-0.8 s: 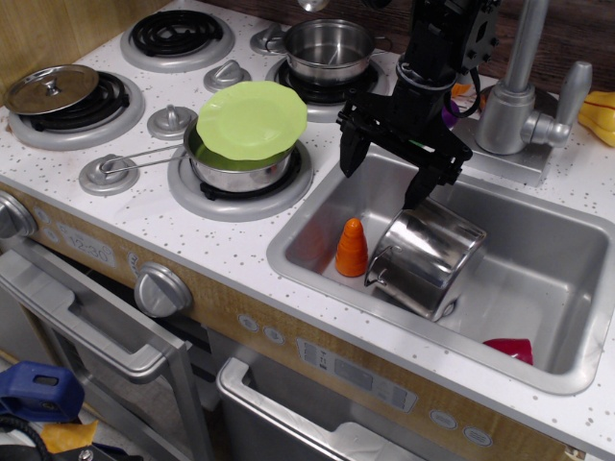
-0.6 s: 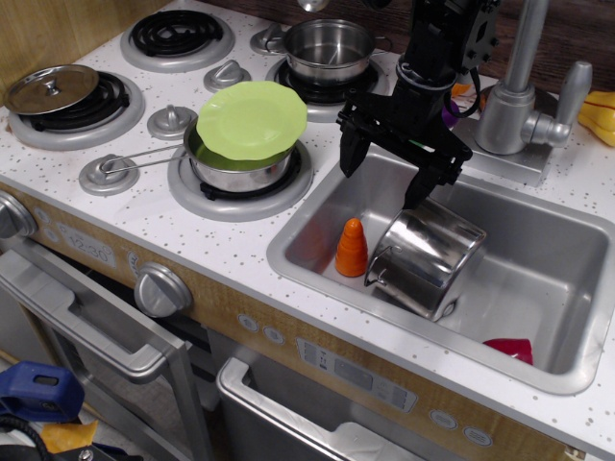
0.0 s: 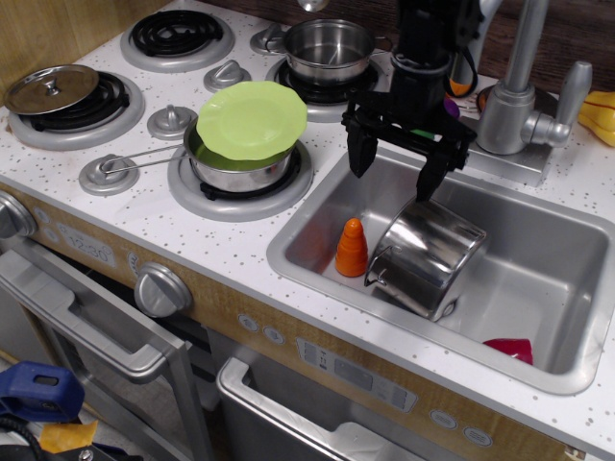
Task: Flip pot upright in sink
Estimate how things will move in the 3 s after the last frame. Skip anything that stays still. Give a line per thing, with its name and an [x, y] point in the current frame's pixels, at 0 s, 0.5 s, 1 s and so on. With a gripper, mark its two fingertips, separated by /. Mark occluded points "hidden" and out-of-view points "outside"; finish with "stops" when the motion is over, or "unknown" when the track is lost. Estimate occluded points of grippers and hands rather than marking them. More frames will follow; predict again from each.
tall steel pot: [426, 259] [426, 259] [425, 259] [425, 259] [421, 258] [416, 256] [413, 255]
orange toy carrot: [352, 249] [352, 249] [352, 249] [352, 249] [356, 245] [362, 239] [365, 236]
black robot gripper: [358, 177]/[421, 202] [363, 205]/[424, 212] [380, 225]/[439, 215] [395, 233]/[462, 221] [414, 236]/[472, 229] [434, 238]/[478, 237] [446, 240]/[481, 242]

